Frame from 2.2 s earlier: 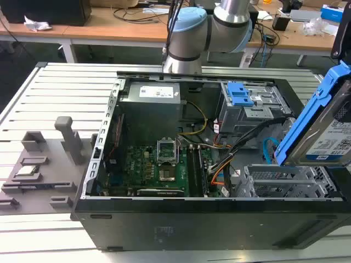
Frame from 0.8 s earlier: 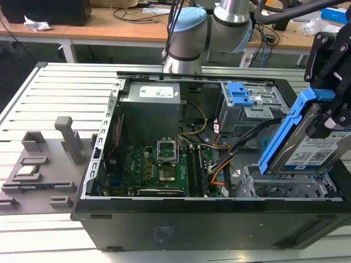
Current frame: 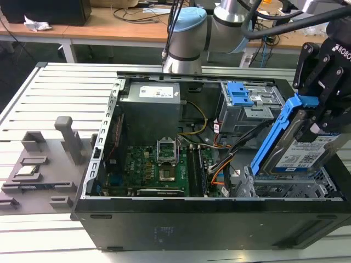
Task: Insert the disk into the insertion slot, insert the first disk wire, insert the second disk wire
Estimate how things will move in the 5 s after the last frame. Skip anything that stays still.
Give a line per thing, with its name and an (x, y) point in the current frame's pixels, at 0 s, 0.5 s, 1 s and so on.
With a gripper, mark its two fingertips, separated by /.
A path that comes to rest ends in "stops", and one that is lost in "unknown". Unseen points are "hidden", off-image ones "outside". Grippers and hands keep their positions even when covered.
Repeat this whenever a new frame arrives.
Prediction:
hard disk in blue caddy: (302, 139) (299, 142) (297, 146) (294, 150) (289, 159) (284, 169) (278, 179) (273, 189) (271, 193) stops
black two-finger gripper: (304, 138)/(301, 129) (301, 143)/(297, 134) (298, 147)/(294, 138) (294, 151)/(291, 143) (292, 155)/(288, 145) (290, 158)/(285, 147) (288, 161)/(282, 148) (286, 165)/(279, 150) (284, 164)/(278, 152) (282, 161)/(278, 153) (280, 158)/(278, 155)

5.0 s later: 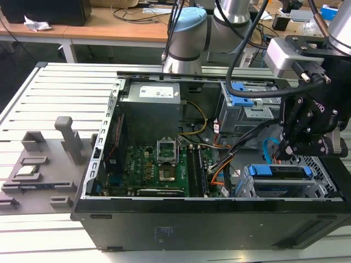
black two-finger gripper: (280, 158)/(278, 155) (283, 158)/(280, 155) (291, 157)/(289, 153) (302, 154)/(299, 150) (300, 153)/(296, 147) (298, 152)/(292, 144) (296, 150)/(289, 141) (294, 150)/(287, 140) (292, 150)/(287, 143) (290, 151)/(288, 147) (292, 155)/(289, 151)

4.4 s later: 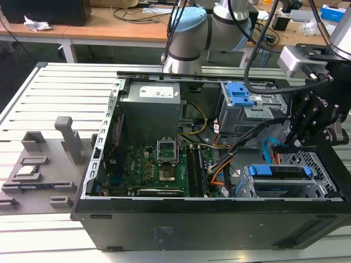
red and orange power cable with black connector: (280, 154) (281, 155) (283, 157) (285, 158) stops
black two-finger gripper: (290, 150)/(287, 146) (292, 154)/(289, 150) (293, 159)/(290, 155) (294, 163)/(292, 159) (295, 166)/(292, 162) (295, 167)/(292, 163) (295, 167)/(292, 163) (294, 168)/(292, 164) (294, 168)/(291, 165) (295, 166)/(292, 162) (297, 162)/(294, 158)

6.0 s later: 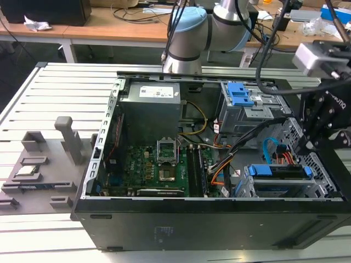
black two-finger gripper: (301, 153)/(298, 148) (306, 144)/(303, 140) (306, 144)/(303, 140) (306, 144)/(303, 140) (306, 150)/(299, 136) (287, 154)/(282, 142) (282, 154)/(279, 146) (281, 155)/(278, 150) (281, 160)/(278, 155) (282, 162)/(279, 157) (283, 164)/(280, 159)

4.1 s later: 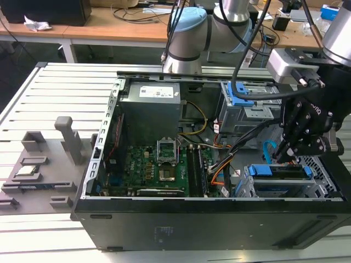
black two-finger gripper: (281, 161)/(278, 156) (282, 162)/(279, 157) (283, 164)/(280, 159) (284, 166)/(281, 161) (285, 167)/(282, 162) stops

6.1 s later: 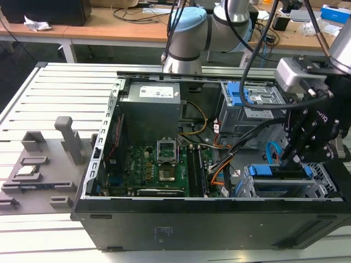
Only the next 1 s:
black two-finger gripper: (288, 167)/(284, 158) (293, 156)/(288, 148) (297, 147)/(292, 140)

